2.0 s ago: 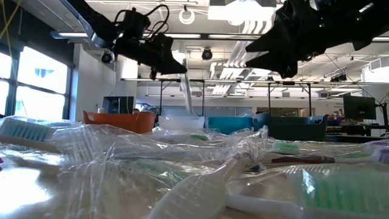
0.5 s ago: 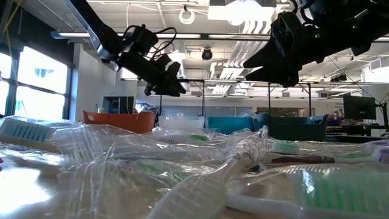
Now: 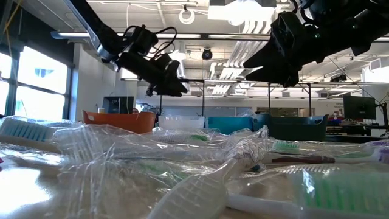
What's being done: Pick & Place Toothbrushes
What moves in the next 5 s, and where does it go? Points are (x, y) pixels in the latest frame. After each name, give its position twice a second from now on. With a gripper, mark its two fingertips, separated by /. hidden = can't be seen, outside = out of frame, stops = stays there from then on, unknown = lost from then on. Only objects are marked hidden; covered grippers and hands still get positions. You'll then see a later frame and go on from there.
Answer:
robot's left gripper: (182, 95)/(187, 92) (183, 91)/(185, 90) (170, 72)/(170, 72) (159, 74)/(159, 74) (159, 75)/(159, 75) (159, 78)/(159, 78) (157, 79)/(157, 79) (135, 103)/(135, 103) (100, 110)/(99, 110) (98, 111)/(98, 111) (93, 129)/(89, 129)

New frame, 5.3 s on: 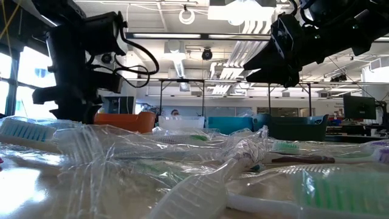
wrapped blue toothbrush: hidden hidden hidden (108, 113) (150, 65) (179, 57) (205, 58) (207, 59) (207, 61) stops
robot's left gripper: (88, 141)/(83, 144) (86, 146)/(82, 148) (82, 148)/(81, 148) (106, 116)/(106, 116) (154, 62)/(154, 62) (182, 57)/(182, 57) (209, 60)/(209, 60) (211, 61)/(211, 61) (211, 62)/(211, 62) (210, 64)/(210, 63) (209, 66)/(209, 65)
robot's right gripper: (244, 68)/(247, 79) (244, 68)/(247, 79) (244, 68)/(247, 79) (244, 69)/(247, 80) (244, 68)/(247, 79) (242, 60)/(244, 71) (239, 45)/(240, 57) (228, 37)/(229, 50) (215, 34)/(217, 47) (210, 39)/(211, 44) (211, 42)/(211, 43)

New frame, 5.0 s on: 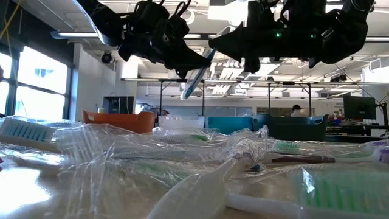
wrapped blue toothbrush: (207, 63) (208, 63) (208, 66) (208, 71) (210, 73) (220, 74) (230, 83) (228, 88) (230, 94) (226, 106) (224, 118)
robot's left gripper: (209, 66)/(209, 65) (210, 71)/(209, 66) (210, 73)/(209, 67) (208, 75)/(207, 70) (187, 73)/(184, 67) (165, 73)/(162, 67) (165, 75)/(161, 70) (164, 76)/(161, 70) stops
robot's right gripper: (211, 42)/(211, 43) (211, 43)/(211, 43) (211, 44)/(211, 44) (211, 47)/(211, 48) (212, 57)/(212, 57) (224, 60)/(224, 60) (228, 74)/(228, 74) (227, 80)/(227, 81) (228, 89)/(228, 89) (222, 95)/(226, 97) (226, 91)/(235, 95)

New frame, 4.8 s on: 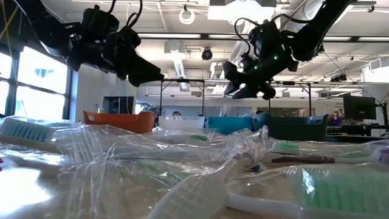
robot's left gripper: (164, 78)/(160, 72) (164, 78)/(160, 72) (163, 79)/(161, 72) (163, 78)/(160, 72) (164, 78)/(161, 71) (164, 81)/(164, 75) (163, 80)/(163, 76) (162, 81)/(162, 79) (158, 73)/(157, 70) (138, 90)/(138, 89) (113, 94)/(112, 93)
robot's right gripper: (226, 93)/(233, 97) (217, 74)/(222, 81) (213, 59)/(214, 65) (214, 65)/(214, 65) (214, 64)/(214, 64) (216, 70)/(217, 70) (232, 55)/(232, 55) (234, 51)/(234, 51) stops

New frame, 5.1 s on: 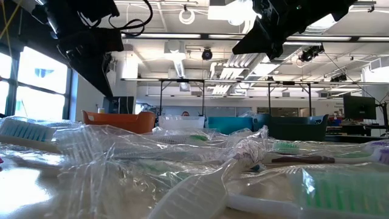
wrapped green toothbrush: hidden hidden hidden hidden hidden hidden hidden (105, 123) (116, 96) (141, 52) (157, 39)
robot's left gripper: (110, 96)/(109, 95) (96, 112)/(93, 111) (90, 126)/(86, 127) (85, 141)/(80, 143) (81, 144)/(78, 146) (76, 145)/(75, 146) (73, 146)/(72, 146) (71, 139)/(70, 139) (96, 104)/(96, 104) (137, 59)/(137, 58) (148, 53)/(148, 53)

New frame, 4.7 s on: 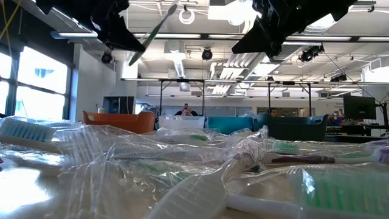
wrapped green toothbrush: (153, 35) (159, 43) (173, 61) (177, 74) (179, 84) (179, 90) (178, 94) (177, 96) (177, 96) hidden hidden
robot's left gripper: (145, 50)/(145, 50) (155, 57)/(155, 57) (169, 74)/(170, 73) (174, 86)/(175, 86) (175, 95)/(176, 95) (177, 101)/(178, 100) (175, 103)/(176, 103) (174, 105)/(175, 105) (174, 105)/(175, 105) (175, 104)/(175, 104) (172, 108)/(176, 107)

